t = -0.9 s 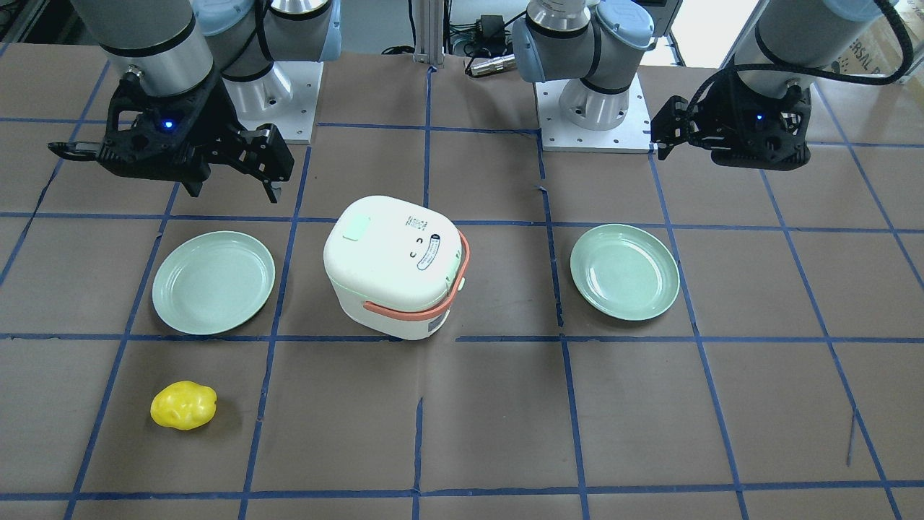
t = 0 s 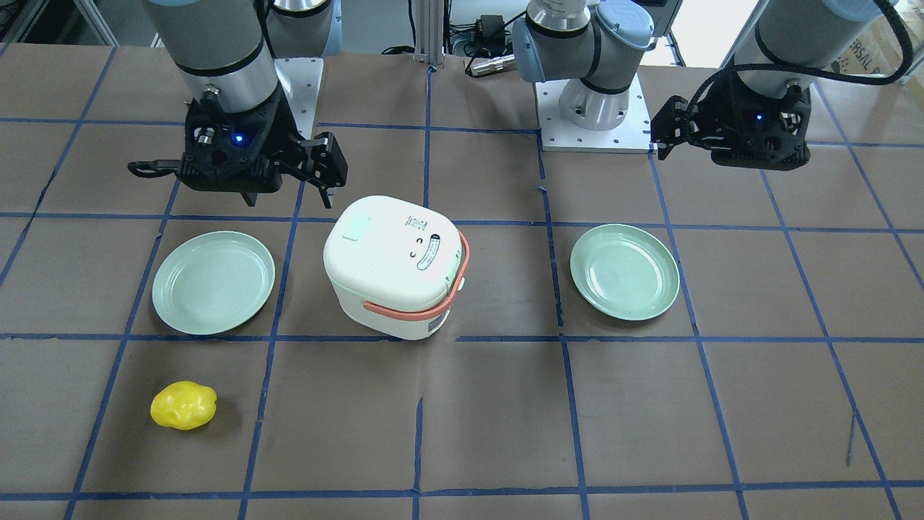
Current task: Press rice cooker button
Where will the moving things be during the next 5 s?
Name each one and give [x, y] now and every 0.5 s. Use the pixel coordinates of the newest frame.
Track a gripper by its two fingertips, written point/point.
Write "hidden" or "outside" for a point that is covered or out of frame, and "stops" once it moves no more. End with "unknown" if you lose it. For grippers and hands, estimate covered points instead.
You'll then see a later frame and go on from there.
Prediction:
white rice cooker lid: [393, 248] [393, 248] [393, 248] [393, 248] [393, 248] [393, 247] [393, 244] [393, 242] [428, 234] [440, 231] [439, 230]
left gripper: [251, 204]/[328, 207] [308, 216]/[354, 218] [335, 222]/[349, 224] [343, 227]/[349, 228] [347, 231]/[353, 232] [347, 232]/[355, 232] [341, 228]/[354, 228] [336, 223]/[354, 224] [254, 231]/[312, 234] [215, 231]/[291, 232] [199, 227]/[282, 225]

